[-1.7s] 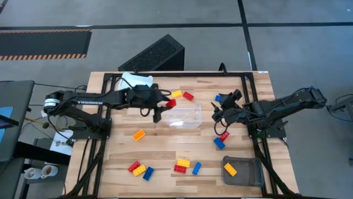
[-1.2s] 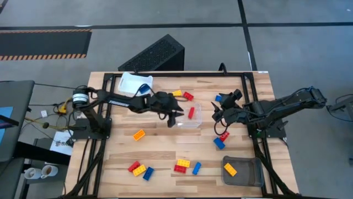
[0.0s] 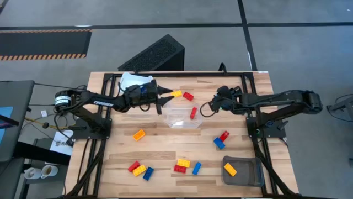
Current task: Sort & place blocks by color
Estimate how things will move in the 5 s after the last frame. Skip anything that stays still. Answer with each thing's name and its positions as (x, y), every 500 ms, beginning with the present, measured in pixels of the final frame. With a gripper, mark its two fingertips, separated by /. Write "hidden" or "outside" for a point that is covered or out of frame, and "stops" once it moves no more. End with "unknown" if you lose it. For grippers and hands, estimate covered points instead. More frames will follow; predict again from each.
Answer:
blue toy brick: hidden hidden (220, 99) (220, 99) (219, 99) (214, 101) (202, 101) (198, 107) (197, 107) (192, 102) (175, 89)
robot's left gripper: (173, 91)/(174, 96) (172, 93)/(172, 98) (171, 93)/(172, 98) (172, 94)/(172, 99) (171, 95)/(172, 100) (171, 95)/(173, 100) (181, 95)/(182, 102) (197, 100)/(197, 109) (197, 105)/(197, 109) (193, 99)/(193, 102) (171, 81)/(173, 83)
robot's right gripper: (214, 95)/(223, 90) (213, 96)/(221, 90) (217, 99)/(224, 92) (220, 102)/(226, 96) (219, 103)/(224, 99) (214, 104)/(217, 101) (200, 106)/(201, 102) (198, 111)/(198, 107) (196, 111)/(197, 106) (196, 111)/(197, 104) (196, 115)/(196, 105)

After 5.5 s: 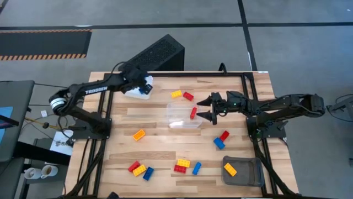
robot's left gripper: (141, 78)/(144, 80) (137, 78)/(143, 83) (153, 76)/(159, 82) (168, 80)/(171, 87) (172, 91)/(173, 99) (175, 115)/(173, 123) (174, 123)/(172, 132) (174, 124)/(172, 132) (174, 124)/(172, 132) (173, 126)/(171, 134) (173, 127)/(171, 135)
robot's right gripper: (196, 114)/(197, 104) (196, 111)/(197, 101) (196, 109)/(199, 100) (202, 107)/(206, 98) (205, 111)/(208, 101) (205, 135)/(206, 124) (229, 141)/(229, 130) (230, 139)/(228, 129) (228, 140)/(226, 130) (225, 139)/(223, 130) (228, 134)/(228, 130)

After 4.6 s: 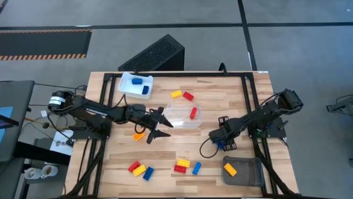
red toy brick: hidden hidden hidden (190, 110) (184, 112) (180, 115) stops
robot's left gripper: (173, 127)/(171, 135) (174, 125)/(172, 134) (175, 124)/(173, 133) (163, 120)/(161, 128) (153, 116)/(152, 124) (153, 117)/(152, 124) (153, 119)/(152, 126) (153, 115)/(153, 122) (156, 114)/(157, 121) (158, 121)/(157, 127) (149, 125)/(151, 132)
robot's right gripper: (225, 139)/(223, 130) (228, 132)/(228, 128) (202, 119)/(203, 115) (187, 113)/(189, 109) (182, 114)/(185, 107) (181, 106)/(187, 97) (182, 122)/(187, 112) stops

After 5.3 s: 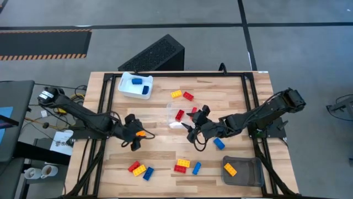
orange-yellow toy brick: (139, 135) (139, 135) (138, 134) (150, 132) (162, 130) (163, 130) (165, 129) (167, 129) (186, 138) (214, 154) (228, 165)
robot's left gripper: (144, 130)/(146, 136) (135, 129)/(138, 138) (135, 130)/(138, 139) (143, 129)/(143, 131) (162, 130)/(162, 132) (163, 128)/(164, 130) (165, 130)/(165, 132) (166, 129)/(166, 132) (165, 127)/(165, 136) (167, 122)/(167, 131) (168, 122)/(168, 132)
robot's right gripper: (181, 123)/(187, 114) (181, 126)/(186, 117) (181, 126)/(186, 116) (180, 125)/(185, 115) (177, 125)/(182, 115) (166, 131)/(168, 121) (165, 132)/(167, 123) (166, 131)/(167, 127) (182, 137)/(182, 133) (218, 159)/(219, 156) (231, 171)/(233, 168)

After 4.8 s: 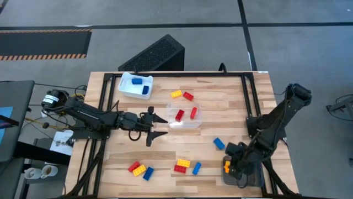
robot's left gripper: (168, 123)/(168, 132) (168, 122)/(168, 131) (168, 120)/(169, 130) (170, 109)/(171, 118) (167, 90)/(169, 98) (175, 84)/(177, 91) (174, 89)/(176, 95) (172, 88)/(174, 95) (168, 89)/(170, 96) (166, 91)/(167, 99) (166, 95)/(167, 103)
robot's right gripper: (229, 168)/(230, 165) (229, 173)/(232, 167) (227, 172)/(232, 164) (208, 137)/(211, 129) (194, 115)/(198, 106) (192, 111)/(195, 104) (188, 114)/(190, 105) (190, 112)/(192, 104) (191, 107)/(194, 100) (188, 96)/(192, 90) (187, 94)/(190, 88)

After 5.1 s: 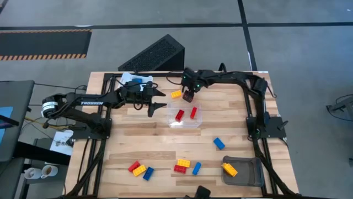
red toy brick: (188, 96) (188, 96) (188, 96) (188, 97) (187, 97) (185, 97) (182, 102) (179, 108) (183, 111) (187, 115) (187, 118)
robot's left gripper: (166, 95)/(167, 104) (166, 95)/(167, 103) (166, 95)/(167, 103) (167, 97)/(167, 105) (166, 97)/(167, 105) (167, 97)/(167, 105) (165, 95)/(166, 103) (155, 92)/(155, 102) (150, 92)/(151, 102) stops
robot's right gripper: (187, 95)/(190, 90) (188, 98)/(192, 92) (187, 100)/(190, 93) (190, 103)/(193, 97) (189, 101)/(192, 95) (187, 102)/(189, 97) (185, 99)/(187, 95) (181, 112)/(181, 108) (184, 122)/(184, 117) (188, 120)/(190, 115) (189, 122)/(191, 115)

